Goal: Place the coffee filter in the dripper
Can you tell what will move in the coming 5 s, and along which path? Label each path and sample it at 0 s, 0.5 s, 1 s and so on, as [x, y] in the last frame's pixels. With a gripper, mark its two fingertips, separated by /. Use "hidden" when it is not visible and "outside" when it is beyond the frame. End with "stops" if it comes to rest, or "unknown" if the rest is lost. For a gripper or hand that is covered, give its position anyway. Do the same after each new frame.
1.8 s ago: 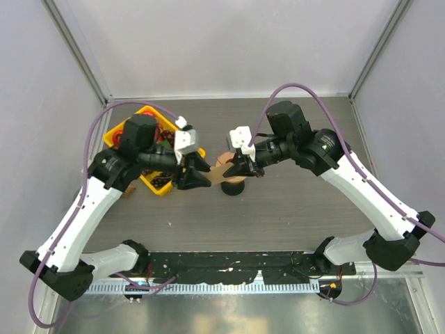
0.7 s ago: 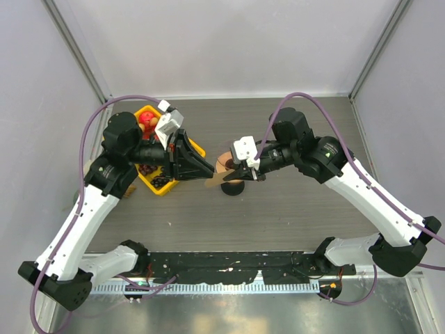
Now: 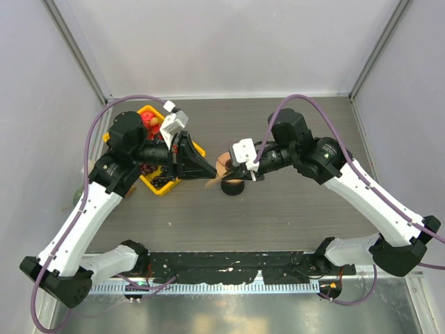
robot's left gripper: [216, 173]/[216, 174] [217, 176]/[217, 177] [218, 177]/[218, 178] [218, 177]/[218, 178] [218, 177]/[218, 178] [218, 176]/[218, 177] [210, 168]/[210, 176] [206, 169]/[206, 182] [211, 170]/[210, 179] [213, 170]/[213, 178] [210, 167]/[211, 177]

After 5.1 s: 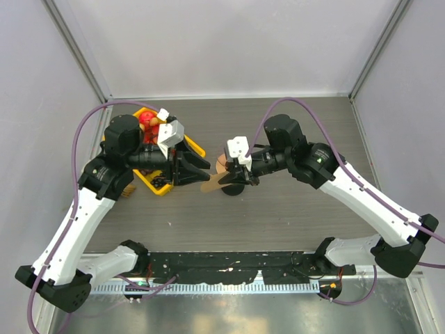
brown paper coffee filter: [215, 182] [214, 182] [214, 181] [214, 182] [214, 179] [214, 177] [215, 179] [215, 176] [214, 175] [213, 174] [215, 163]
robot's left gripper: [210, 166]/[211, 177] [210, 168]/[210, 177] [208, 175]/[209, 182] [215, 181]/[214, 186] [214, 180]/[214, 181] [214, 175]/[214, 177] [217, 172]/[217, 182] [224, 174]/[224, 183] [228, 169]/[228, 179] [229, 170]/[229, 177] [229, 165]/[229, 165]
robot's right gripper: [219, 182]/[219, 181] [218, 181]/[218, 180] [218, 181]/[218, 180] [217, 182]/[216, 181] [225, 183]/[223, 172] [229, 181]/[229, 180] [231, 184]/[230, 183] [230, 183]/[229, 182] [228, 183]/[228, 182] [227, 181]/[227, 180] [236, 184]/[234, 154]

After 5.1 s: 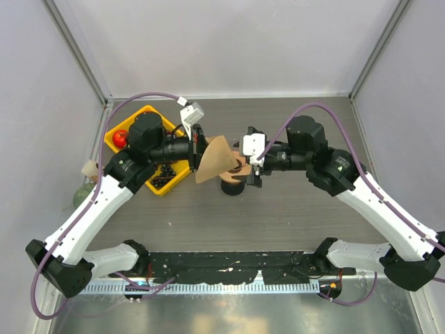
brown paper coffee filter: [216, 159] [215, 148] [215, 149] [216, 152] [215, 164] [215, 168] [217, 156] [212, 122] [211, 117] stops
robot's left gripper: [229, 160]/[229, 160] [229, 148]/[229, 149] [228, 147]/[229, 148] [225, 153]/[227, 156] [217, 157]/[221, 170] [218, 159]/[219, 179] [220, 160]/[221, 161] [212, 118]/[213, 118] [210, 111]/[211, 111] stops
robot's right gripper: [233, 176]/[234, 146] [228, 159]/[231, 140] [230, 155]/[231, 148] [229, 160]/[229, 158] [230, 170]/[230, 169] [230, 187]/[229, 186] [232, 172]/[232, 150] [230, 138]/[246, 117] [213, 136]/[231, 116] [210, 127]/[231, 107] [212, 124]/[233, 104]

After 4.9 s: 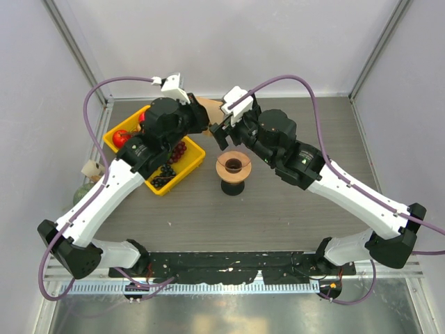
brown paper coffee filter: [211, 116] [213, 116] [213, 116] [212, 117] [213, 120] [217, 124] [218, 126] [218, 125] [220, 133] [220, 137] [218, 140]
robot's left gripper: [210, 111]/[212, 111] [211, 113]/[215, 112] [202, 116]/[216, 116] [209, 121]/[209, 121] [211, 122]/[212, 122] [209, 127]/[210, 127] [208, 130]/[210, 130] [198, 119]/[218, 127] [194, 116]/[212, 124] [211, 132]/[212, 133] [200, 123]/[216, 134]
robot's right gripper: [211, 125]/[233, 105] [220, 116]/[232, 105] [226, 108]/[227, 107] [229, 106]/[230, 106] [219, 115]/[234, 104] [226, 108]/[227, 107] [228, 106]/[229, 106] [224, 113]/[225, 113] [222, 120]/[223, 120] [221, 121]/[221, 121] [218, 128]/[218, 127]

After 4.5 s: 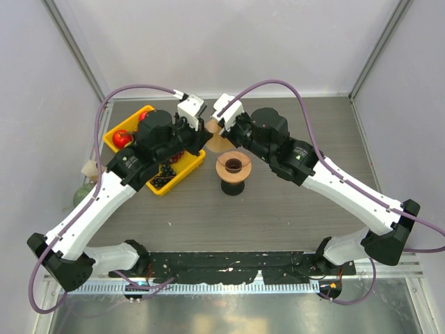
brown paper coffee filter: [220, 137] [218, 140] [217, 142] [215, 148] [213, 148] [213, 144] [213, 143] [212, 143] [213, 143] [214, 143] [210, 124]
robot's left gripper: [211, 132]/[212, 133] [200, 123]/[216, 134] [193, 122]/[211, 135] [198, 127]/[212, 144] [205, 132]/[210, 139] [209, 134]/[210, 134] [201, 126]/[213, 134] [198, 123]/[214, 136] [199, 128]/[210, 136] [208, 132]/[208, 133] [207, 118]/[207, 118]
robot's right gripper: [221, 121]/[221, 121] [218, 128]/[218, 128] [219, 131]/[219, 130] [216, 138]/[216, 137] [217, 133]/[217, 133] [215, 126]/[215, 125] [215, 129]/[215, 128] [215, 134]/[216, 133] [216, 136]/[216, 136] [216, 126]/[218, 122] [213, 123]/[230, 110]

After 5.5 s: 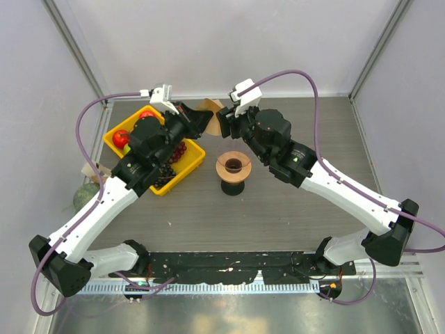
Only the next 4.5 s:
brown paper coffee filter: [211, 117] [217, 117] [219, 122] [220, 125] [219, 126] [219, 124] [219, 123] [218, 123] [217, 124] [218, 128]
robot's left gripper: [210, 111]/[211, 111] [213, 113]/[214, 112] [194, 118]/[212, 122] [199, 115]/[216, 119] [211, 115]/[214, 116] [209, 115]/[219, 118] [195, 113]/[213, 115] [206, 114]/[218, 116] [217, 116]/[217, 116] [217, 119]/[218, 119]
robot's right gripper: [218, 113]/[235, 104] [227, 105]/[228, 104] [230, 109]/[231, 109] [226, 114]/[227, 114] [224, 115]/[224, 115] [222, 114]/[223, 114] [224, 113]/[224, 112] [221, 113]/[222, 113] [219, 115]/[220, 115] [220, 118]/[221, 117]

